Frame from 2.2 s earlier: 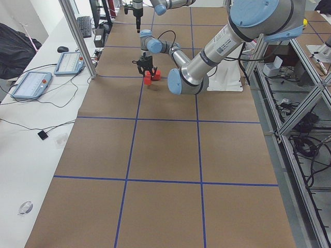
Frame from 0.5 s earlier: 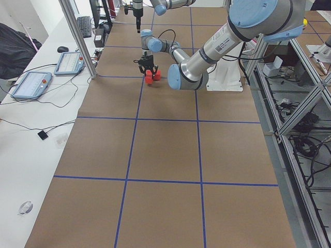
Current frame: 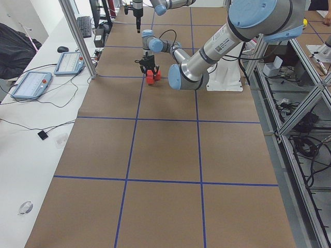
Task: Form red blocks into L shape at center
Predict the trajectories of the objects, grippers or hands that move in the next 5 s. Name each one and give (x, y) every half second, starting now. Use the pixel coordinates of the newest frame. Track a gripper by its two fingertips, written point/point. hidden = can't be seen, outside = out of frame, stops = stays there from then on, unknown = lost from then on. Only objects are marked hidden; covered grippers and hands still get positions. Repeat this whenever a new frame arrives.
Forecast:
robot's left gripper: (154, 79)/(147, 79) (154, 79)/(147, 79) (154, 79)/(147, 78) (154, 79)/(147, 79) (154, 79)/(147, 78) (155, 79)/(148, 78) (158, 78)/(147, 77) (156, 76)/(145, 75) (154, 79)/(144, 78) (157, 85)/(149, 84) (154, 85)/(154, 85)

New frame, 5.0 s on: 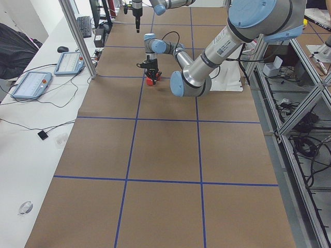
robot's left gripper: (154, 85)/(154, 85) (154, 83)/(154, 83) (153, 82)/(153, 82) (152, 82)/(152, 82) (152, 82)/(152, 82) (152, 82)/(152, 82) (152, 81)/(152, 81) (154, 83)/(154, 83) (156, 82)/(155, 82) (155, 90)/(153, 88) (143, 101)/(142, 93)
robot's right gripper: (138, 32)/(139, 26) (138, 32)/(138, 26) (138, 32)/(138, 26) (138, 32)/(138, 26) (138, 32)/(138, 26) (138, 32)/(138, 26) (138, 32)/(138, 26) (138, 32)/(138, 26) (137, 31)/(138, 25) (136, 27)/(136, 21) (138, 18)/(139, 12)

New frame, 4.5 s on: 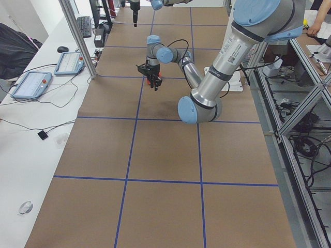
robot's left gripper: (155, 90)/(153, 88) (143, 101)/(142, 93) (130, 120)/(134, 110) (124, 148)/(134, 136) (131, 175)/(138, 159) (134, 175)/(141, 158) stops
robot's right gripper: (136, 27)/(136, 21) (138, 18)/(139, 12) (143, 14)/(144, 9) (148, 10)/(149, 5) (158, 5)/(159, 1) (160, 4)/outside (162, 4)/(163, 0) (165, 3)/outside stops

